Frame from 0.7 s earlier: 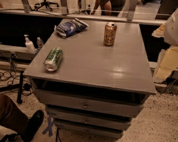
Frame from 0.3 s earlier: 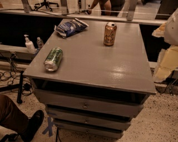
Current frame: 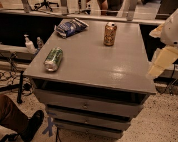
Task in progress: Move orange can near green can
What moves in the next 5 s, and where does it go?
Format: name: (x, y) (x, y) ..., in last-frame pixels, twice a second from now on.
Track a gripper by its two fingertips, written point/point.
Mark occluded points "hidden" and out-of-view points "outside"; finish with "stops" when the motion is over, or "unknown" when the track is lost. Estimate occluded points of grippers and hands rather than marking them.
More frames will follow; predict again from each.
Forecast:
orange can: (110, 34) (110, 34) (110, 34) (110, 34) (110, 34) (110, 34) (109, 34) (99, 36) (85, 40) (71, 46) (66, 53)
robot gripper with yellow fingers: (149, 77)/(150, 34) (128, 63)/(140, 30) (116, 54)/(129, 27) (108, 46)/(118, 25) (105, 40)/(111, 25) (103, 35)/(107, 27) (102, 33)/(105, 28) (92, 35)/(95, 28) (77, 39)/(81, 31) (62, 46)/(67, 37) (57, 55)/(61, 44)

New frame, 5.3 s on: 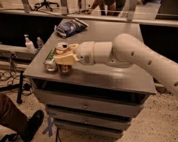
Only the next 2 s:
orange can: (64, 58) (63, 61) (63, 63) stops
robot gripper with yellow fingers: (55, 59)/(59, 48) (54, 63)/(58, 52) (54, 65)/(58, 54) (54, 70)/(62, 51) (59, 75)/(72, 46)

